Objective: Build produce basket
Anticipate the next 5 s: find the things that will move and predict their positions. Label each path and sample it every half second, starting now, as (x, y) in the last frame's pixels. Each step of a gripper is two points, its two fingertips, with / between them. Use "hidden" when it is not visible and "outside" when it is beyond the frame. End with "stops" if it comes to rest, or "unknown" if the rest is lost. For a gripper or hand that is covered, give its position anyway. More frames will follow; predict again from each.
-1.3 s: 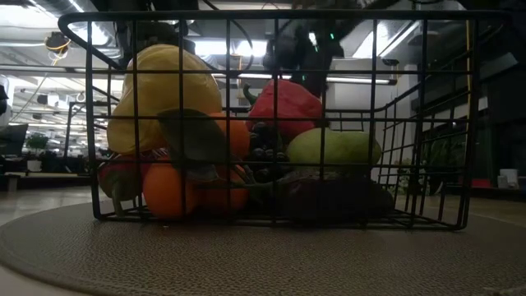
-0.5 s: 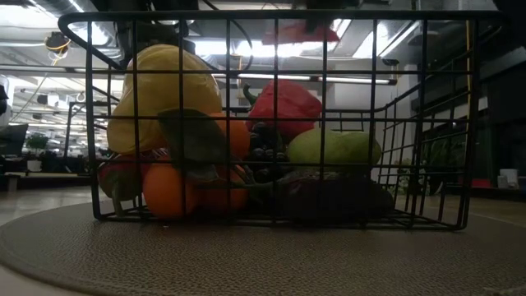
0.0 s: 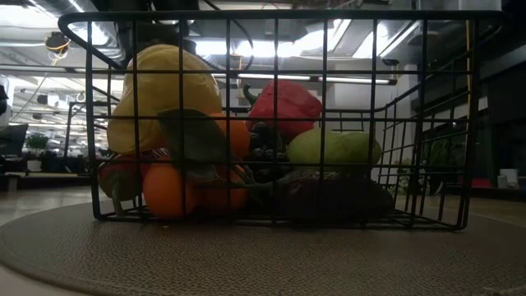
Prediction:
robot's left gripper: (161, 121)/(164, 115) (167, 119)/(170, 113) (167, 119)/(170, 113) (167, 119)/(170, 113) (167, 119)/(170, 113) (166, 119)/(169, 112) (166, 119)/(169, 112) (166, 119)/(169, 112) (152, 105)/(156, 96) (170, 23)/(171, 10) outside

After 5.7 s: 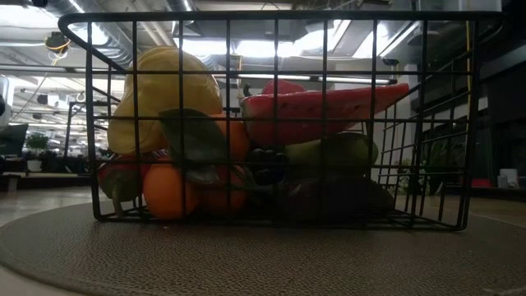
robot's left gripper: outside (137, 29)/(137, 17) (149, 44)/(147, 32) (146, 61)/(144, 49) (150, 96)/(149, 85) (145, 113)/(143, 104) stops
robot's right gripper: outside outside outside outside outside outside outside outside outside outside (442, 32)/(421, 59)

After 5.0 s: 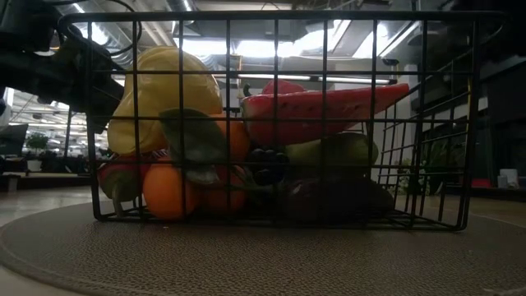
robot's right gripper: (442, 32)/(421, 59) (457, 22)/(425, 37) (498, 6)/(454, 25) (524, 33)/(469, 48) stops

